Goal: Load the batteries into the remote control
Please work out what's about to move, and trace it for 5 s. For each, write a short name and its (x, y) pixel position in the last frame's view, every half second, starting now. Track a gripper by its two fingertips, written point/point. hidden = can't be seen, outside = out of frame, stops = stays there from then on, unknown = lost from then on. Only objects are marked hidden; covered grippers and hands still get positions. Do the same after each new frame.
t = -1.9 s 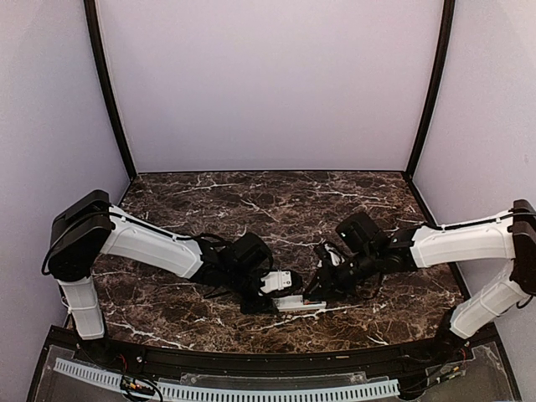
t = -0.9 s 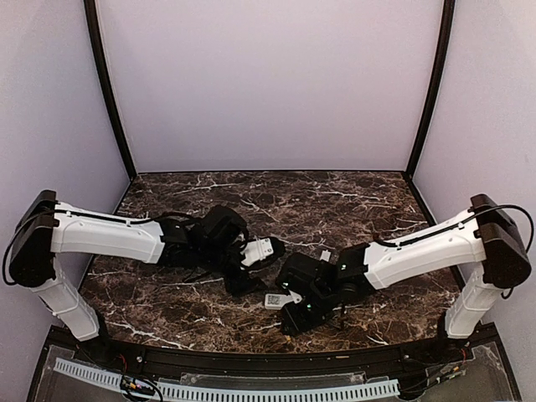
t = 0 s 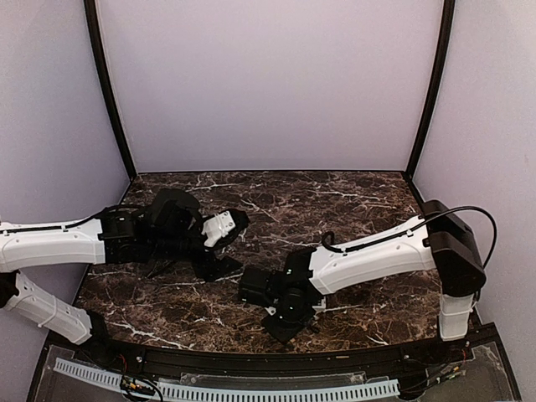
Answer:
white remote control: (295, 302) (295, 302) (295, 302) (295, 302) (287, 300) (283, 300) (280, 301) (278, 300) (271, 298) (264, 296) (262, 296)
orange battery: hidden hidden (298, 292) (299, 292) (293, 303) (290, 303) (287, 301) (284, 301) (280, 299) (274, 296) (274, 296)
robot's left gripper: (229, 241)/(241, 266) (246, 262)/(251, 290) (274, 287)/(273, 313) (275, 299)/(274, 310) (266, 293)/(264, 304) (258, 293)/(256, 304) (256, 293)/(254, 304) (254, 293)/(251, 304) (246, 290)/(243, 301) (241, 289)/(239, 300) (240, 288)/(237, 299)
robot's right gripper: (284, 332)/(285, 332) (287, 291)/(287, 290) (297, 293)/(297, 292) (298, 293)/(298, 292) (291, 305)/(291, 304) (285, 307)/(285, 306) (283, 302)/(283, 301) (283, 302)/(283, 301) (278, 300)/(278, 299) (273, 297)/(273, 296) (275, 297)/(275, 296)

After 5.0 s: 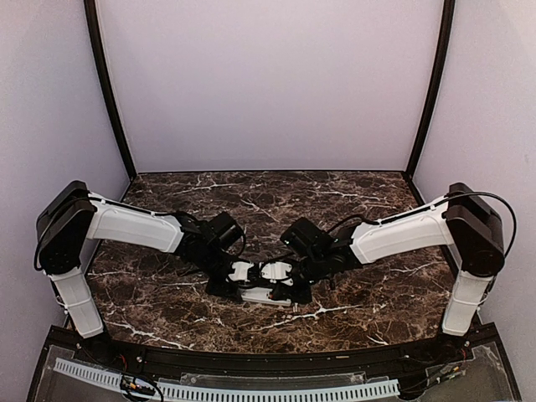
robot's left gripper: (240, 288)/(237, 299) (236, 284)/(233, 300) (235, 282)/(232, 300) (234, 285)/(233, 304) (238, 284)/(237, 301) (242, 294)/(241, 307) (243, 294)/(245, 309) (244, 294)/(249, 308) (240, 301)/(250, 315) (235, 304)/(246, 317) (238, 306)/(247, 315)
robot's right gripper: (275, 297)/(275, 296) (273, 297)/(273, 293) (274, 297)/(274, 291) (280, 283)/(280, 273) (299, 233)/(305, 228) (300, 233)/(307, 231) (293, 261)/(300, 260) (290, 273)/(297, 272) (291, 276)/(299, 275) (279, 279)/(284, 278) (265, 289)/(273, 286)

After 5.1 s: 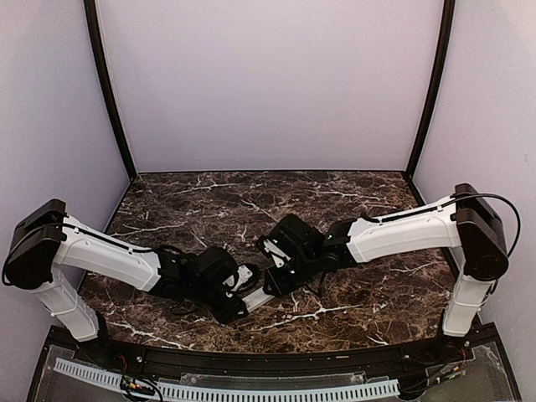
robot's right gripper: (265, 290)/(273, 286) (265, 284)/(270, 282) (263, 288)/(266, 286) (264, 288)/(266, 287) (265, 288)/(268, 286) (261, 290)/(266, 286) (265, 289)/(268, 287) (268, 289)/(271, 287) (273, 289)/(275, 287) (273, 283)/(276, 282) (276, 286)/(276, 286)

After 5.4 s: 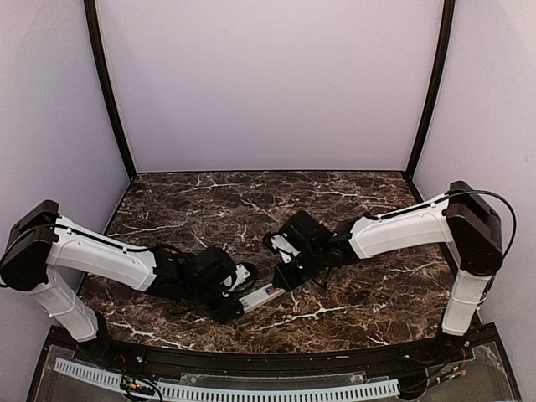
robot's left gripper: (231, 299)/(242, 313) (226, 278)/(240, 294) (210, 251)/(235, 277) (189, 224)/(223, 239) (178, 204)/(215, 211) (195, 222)/(227, 230) (196, 222)/(228, 232) (196, 222)/(228, 232) (197, 222)/(229, 231) (195, 218)/(227, 228) (192, 210)/(223, 219)
robot's right gripper: (274, 283)/(277, 282) (300, 233)/(306, 227) (311, 239)/(331, 218) (313, 236)/(331, 210) (309, 224)/(324, 205) (321, 272)/(327, 260) (319, 269)/(322, 263) (307, 260)/(312, 251) (313, 265)/(316, 261) (312, 266)/(312, 266) (304, 249)/(306, 247)

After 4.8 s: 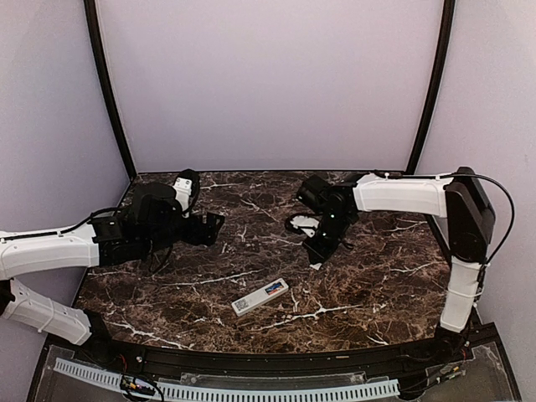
white battery cover: (318, 261) hidden hidden (323, 269) (323, 269) (324, 269) (325, 270) (326, 271) hidden hidden (266, 233)
robot's left gripper: (192, 210)/(223, 219) (191, 210)/(223, 218) (192, 211)/(222, 219) (193, 211)/(223, 219) (195, 212)/(226, 221) (196, 213)/(226, 222) (196, 213)/(226, 222) (196, 213)/(227, 223) (202, 215)/(232, 226) (209, 215)/(237, 223) (225, 224)/(248, 224)
robot's right gripper: (312, 262)/(313, 261) (314, 246)/(319, 244) (315, 276)/(318, 274) (309, 280)/(330, 270) (316, 274)/(339, 268) (317, 278)/(331, 276) (322, 280)/(330, 278) (325, 284)/(332, 283) (325, 287)/(332, 285) (303, 270)/(310, 267) (268, 251)/(275, 247)

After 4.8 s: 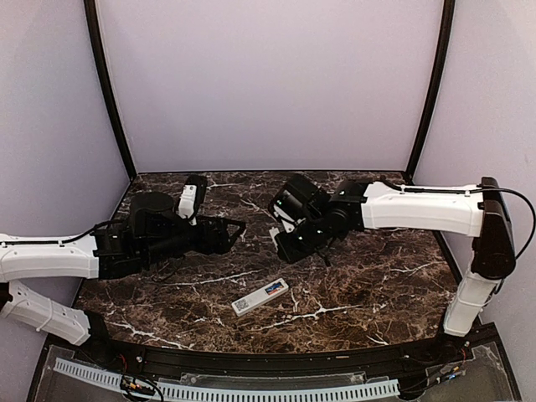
white battery cover: (276, 237) (258, 230) (254, 227) (254, 225) (233, 202) (221, 203) (214, 203) (216, 207) (224, 175) stops
robot's left gripper: (218, 221)/(244, 225) (235, 222)/(254, 219) (243, 224)/(253, 222) (251, 220)/(252, 220) (235, 197)/(235, 197) (217, 196)/(217, 197) (211, 197)/(211, 198) (212, 201)/(212, 201) (213, 168)/(228, 187) (208, 153)/(222, 159) (221, 151)/(233, 155)
robot's right gripper: (281, 255)/(288, 252) (263, 247)/(270, 243) (258, 244)/(265, 240) (255, 241)/(264, 236) (267, 223)/(287, 202) (234, 203)/(241, 181) (217, 214)/(218, 206) (218, 213)/(218, 213) (227, 179)/(227, 179) (226, 176)/(226, 176) (227, 174)/(227, 174)

